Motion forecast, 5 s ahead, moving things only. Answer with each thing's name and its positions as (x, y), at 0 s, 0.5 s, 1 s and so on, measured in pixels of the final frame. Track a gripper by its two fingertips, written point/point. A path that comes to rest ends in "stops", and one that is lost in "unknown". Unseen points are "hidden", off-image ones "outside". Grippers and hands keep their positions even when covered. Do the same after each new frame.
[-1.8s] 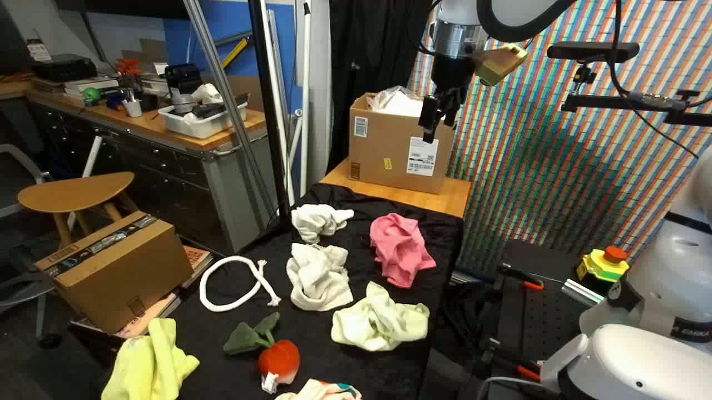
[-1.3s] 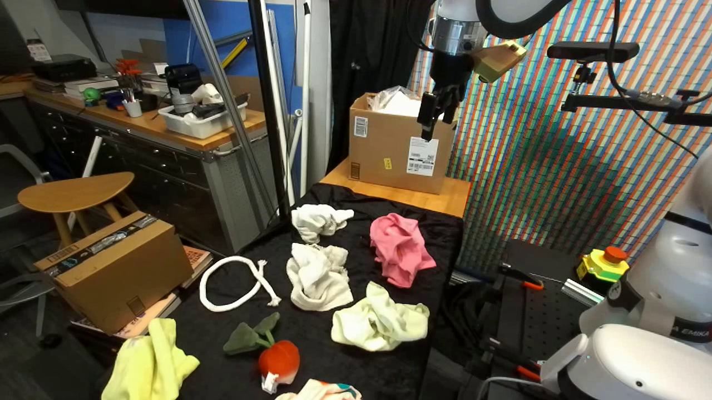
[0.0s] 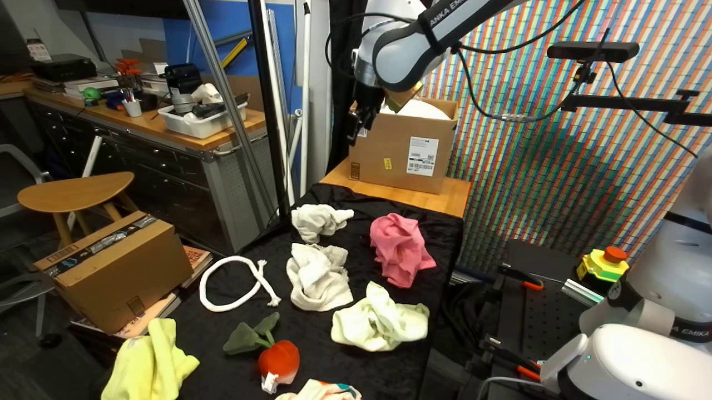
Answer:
white cloth: (319, 221) (319, 221) (319, 221) (319, 221) (319, 221) (319, 221) (319, 221) (319, 221) (320, 210) (321, 189) (324, 187)
gripper: (366, 129)/(351, 144) (343, 148)/(333, 164) (335, 161)/(325, 177) (327, 182)/(317, 199) (330, 197)/(317, 213) (329, 204)/(316, 220) (329, 205)/(314, 221) (329, 212)/(320, 221) (324, 207)/(323, 209) (325, 173)/(324, 175) (332, 147)/(331, 149)

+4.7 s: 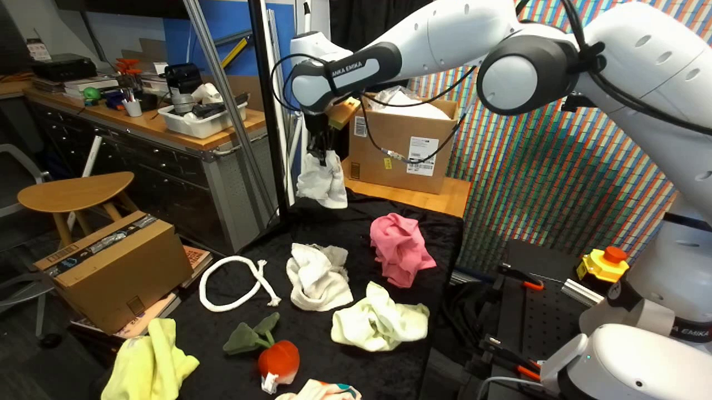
white cloth: (322, 182) (325, 190) (329, 197) (337, 225) (342, 236) (346, 274) stops
gripper: (327, 162)/(325, 164) (334, 143)/(333, 145) (333, 158)/(332, 160) (341, 200)/(341, 203) (345, 211)/(345, 215) (345, 200)/(343, 218) (367, 190)/(358, 211) (391, 202)/(380, 221) (396, 224)/(385, 242) (397, 232)/(387, 250) (398, 236)/(390, 251)

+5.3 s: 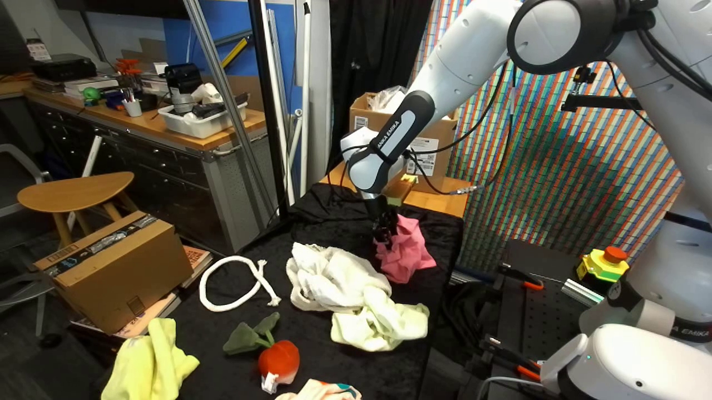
pink cloth: (402, 250) (401, 246) (393, 244) (383, 242) stops
gripper: (396, 238)/(391, 248) (392, 238)/(391, 239) (382, 210)/(382, 212) (368, 172)/(368, 173) (353, 164)/(352, 166) (325, 185)/(325, 187) (328, 199)/(328, 210) (356, 209)/(352, 229) (373, 218)/(366, 236) (380, 230)/(369, 245) (382, 238)/(370, 250)

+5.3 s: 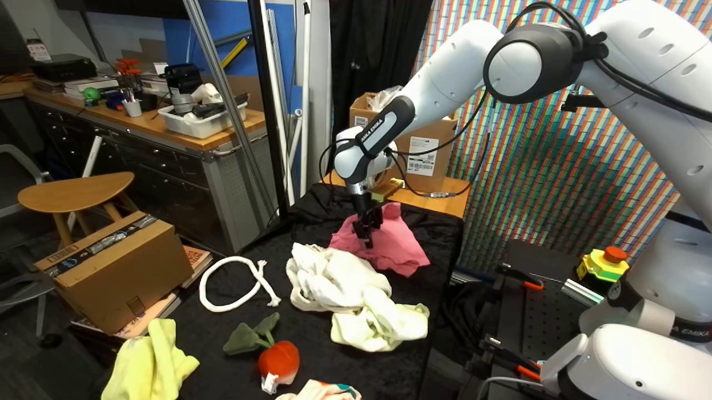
pink cloth: (382, 240) (381, 238) (376, 233) (357, 210) (336, 200) (331, 209) (338, 228) (352, 261) stops
gripper: (379, 239)/(371, 247) (370, 238)/(369, 239) (360, 222)/(359, 223) (354, 188)/(354, 189) (340, 172)/(340, 173) (341, 190)/(342, 191) (343, 199)/(345, 201) (337, 191)/(346, 203) (310, 174)/(311, 194) (290, 178)/(290, 203) (263, 199)/(265, 230)

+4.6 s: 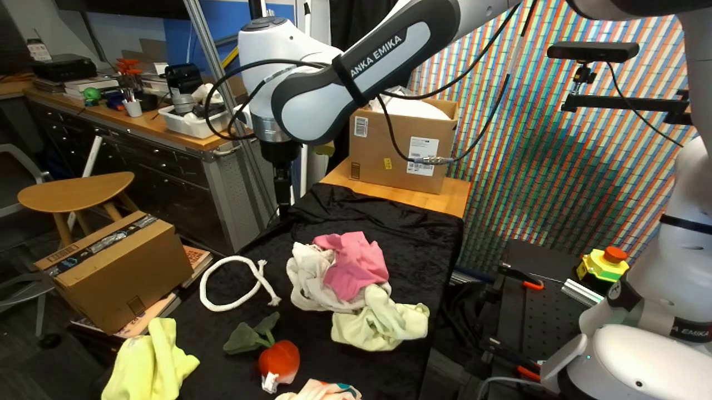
gripper: (286, 181)/(286, 207) (258, 205)/(260, 237) (235, 233)/(237, 270) (220, 248)/(220, 287) (210, 267)/(203, 310) (200, 275)/(187, 319) (196, 280)/(191, 325) (178, 285)/(176, 332) (172, 287)/(167, 335) (189, 288)/(182, 335) (204, 283)/(198, 329)

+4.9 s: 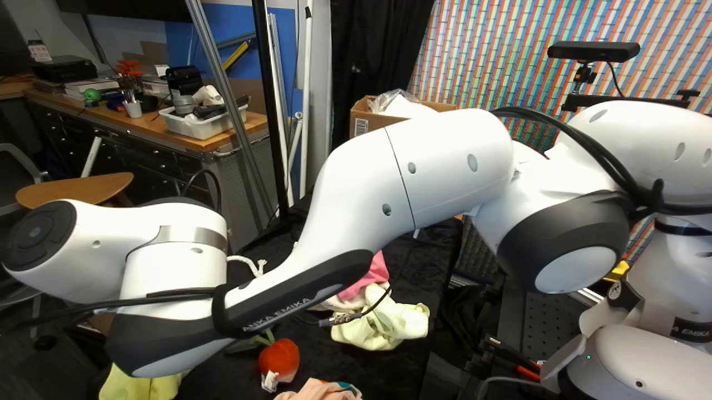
gripper: (201, 285)/(195, 331) (208, 276)/(202, 320) (211, 255)/(204, 296) (218, 240)/(213, 278) (225, 241)/(221, 277) (233, 243)/(235, 277) (232, 252)/(237, 285) (231, 266)/(235, 301) (227, 274)/(236, 310) (216, 290)/(232, 326) (201, 297)/(223, 331)

